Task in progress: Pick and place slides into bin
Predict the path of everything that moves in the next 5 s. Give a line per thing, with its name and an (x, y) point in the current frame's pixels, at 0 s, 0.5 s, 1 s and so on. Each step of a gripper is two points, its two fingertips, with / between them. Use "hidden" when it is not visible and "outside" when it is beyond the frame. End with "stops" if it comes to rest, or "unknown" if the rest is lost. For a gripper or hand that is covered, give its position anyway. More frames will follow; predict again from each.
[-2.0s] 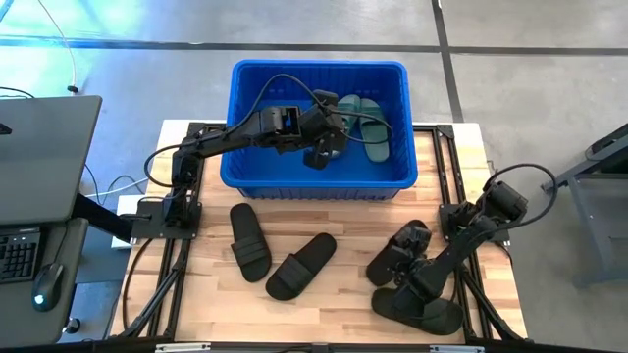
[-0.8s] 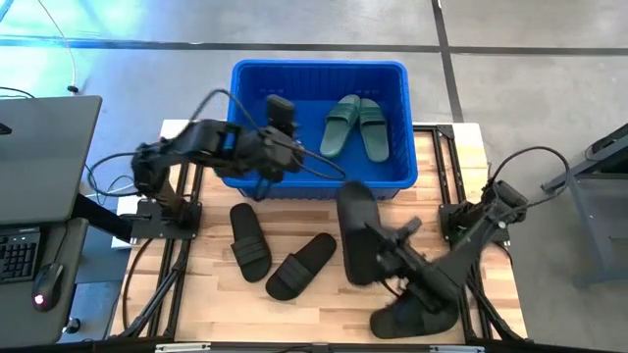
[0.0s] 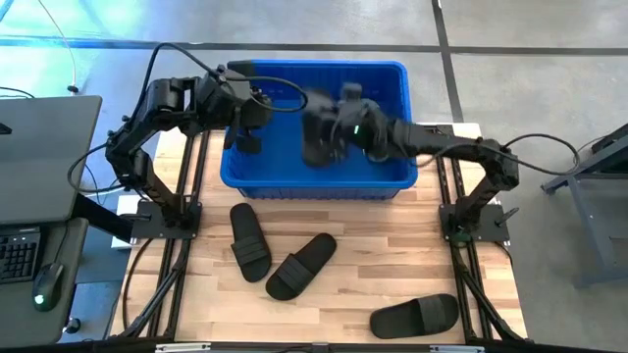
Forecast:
robot's left gripper: (270, 99)/(270, 107) (267, 101)/(267, 109) (265, 103)/(265, 110) (265, 103)/(265, 111) (266, 126)/(265, 133) (269, 185)/(266, 191) (312, 247)/(308, 251) (288, 262)/(284, 266) (294, 271)/(289, 274) (312, 262)/(308, 266) (310, 270)/(305, 274)
robot's right gripper: (321, 106)/(321, 106) (313, 97)/(313, 97) (308, 114)/(308, 113) (314, 118)/(316, 109) (309, 122)/(310, 112) (346, 158)/(349, 148) (377, 204)/(382, 195) (381, 232)/(386, 224) (376, 230)/(381, 221) stops

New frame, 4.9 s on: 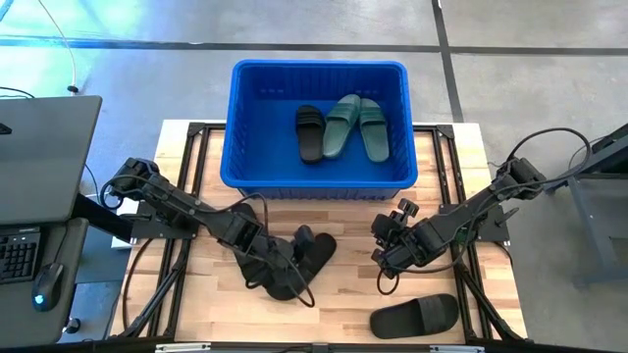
black slide sandal: (301, 266) (301, 266) (301, 266) (301, 266) (293, 272) (287, 274) (286, 277) (286, 277) (299, 261) (332, 224) (309, 119)
robot's left gripper: (311, 265)/(307, 269) (309, 274)/(305, 278) (314, 263)/(301, 271) (311, 260)/(296, 270) (303, 266)/(289, 274) (293, 275)/(279, 282) (290, 277)/(276, 285) (289, 282)/(281, 287) (295, 285)/(294, 285) (318, 244)/(318, 244) (299, 144)/(299, 144)

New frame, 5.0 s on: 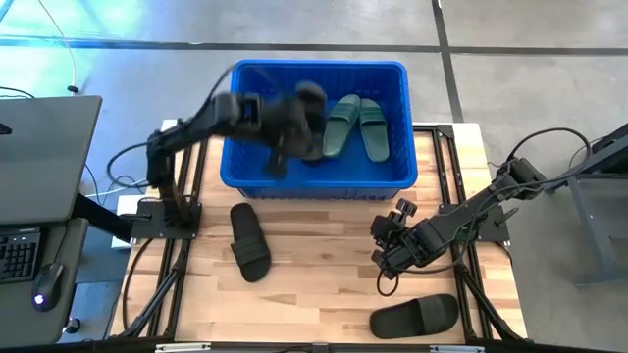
black slide sandal: (309, 119) (274, 108) (271, 116) (268, 124) (265, 131) stops
robot's left gripper: (299, 144)/(299, 144) (278, 114)/(278, 114) (275, 134)/(275, 135) (272, 124)/(272, 132) (288, 111)/(288, 120) (301, 146)/(299, 154) (276, 170)/(273, 178) (244, 228)/(240, 235) (242, 242)/(239, 249) (240, 238)/(237, 245) (243, 246)/(241, 252)
robot's right gripper: (375, 230)/(380, 221) (375, 229)/(379, 220) (374, 233)/(378, 224) (374, 237)/(379, 228) (374, 234)/(378, 225) (376, 239)/(380, 230) (381, 251)/(384, 241) (376, 242)/(380, 232) (373, 231)/(376, 222) (370, 222)/(373, 212) (366, 223)/(369, 213)

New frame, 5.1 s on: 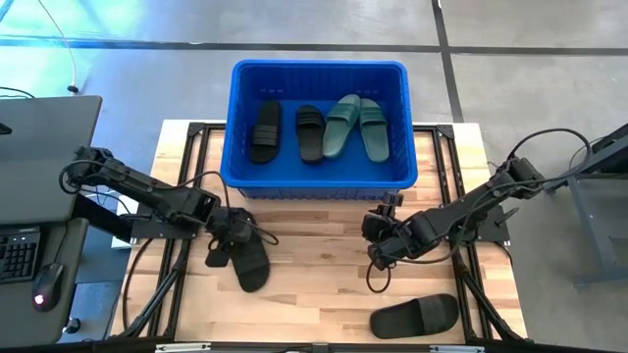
black slide sandal: (248, 252) (252, 258) (255, 263) (257, 265) (265, 263) (282, 227) (291, 146) (323, 122) (350, 136) (349, 149) (347, 156)
robot's left gripper: (242, 249)/(240, 255) (245, 256)/(242, 262) (251, 261)/(248, 267) (249, 267)/(247, 273) (257, 271)/(257, 272) (281, 274)/(281, 274) (293, 190)/(293, 190) (330, 138)/(330, 139) (353, 150)/(353, 150) (350, 158)/(351, 161) (350, 160)/(351, 167)

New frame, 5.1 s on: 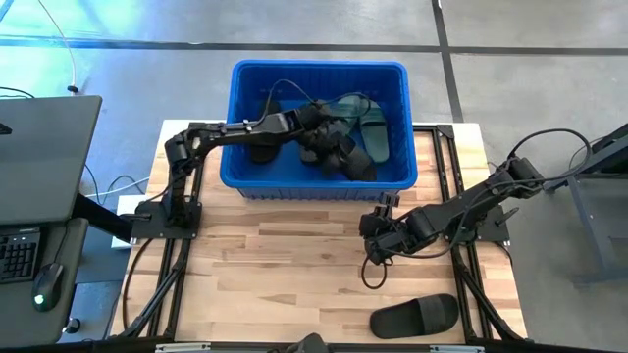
black slide sandal: (346, 157) (342, 162) (338, 167) (334, 173) stops
black slide sandal: (415, 316) (415, 316) (415, 316) (415, 316) (415, 316) (416, 316) (420, 320) (421, 319) (392, 287) (358, 212) (337, 135)
robot's left gripper: (351, 160)/(351, 166) (328, 143)/(328, 151) (310, 142)/(307, 150) (331, 133)/(329, 142) (340, 129)/(337, 138) (340, 129)/(337, 138) (339, 129)/(337, 138) (339, 129)/(337, 138) (326, 111)/(324, 121) (295, 121)/(292, 132) (285, 121)/(282, 131)
robot's right gripper: (365, 227)/(367, 217) (366, 232)/(369, 223) (382, 272)/(385, 262) (417, 295)/(426, 289) (413, 304)/(423, 300) (422, 316)/(431, 312) (434, 320)/(444, 316) (445, 321)/(446, 321) (406, 272)/(406, 272) (357, 197)/(357, 197) (360, 113)/(360, 113)

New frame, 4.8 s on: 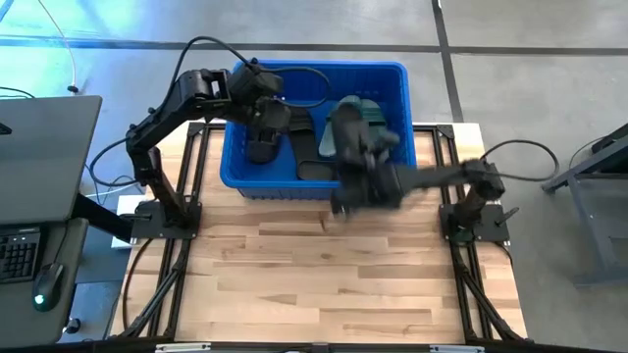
black slide sandal: (350, 148) (317, 116) (307, 143) (308, 145) stops
robot's left gripper: (288, 122)/(286, 132) (278, 122)/(276, 132) (278, 122)/(277, 132) (279, 128)/(277, 137) (277, 128)/(274, 138) (255, 126)/(253, 136) (212, 161)/(210, 172) (219, 193)/(217, 202) (221, 200)/(218, 209) (223, 195)/(221, 204) (224, 195)/(222, 205)
robot's right gripper: (360, 137)/(360, 137) (324, 99)/(324, 99) (320, 128)/(320, 128) (316, 137)/(319, 129) (299, 135)/(303, 122) (341, 169)/(346, 157) (352, 198)/(358, 185) (372, 208)/(379, 196) (379, 223)/(382, 211) (385, 230)/(386, 220) (388, 240)/(385, 229)

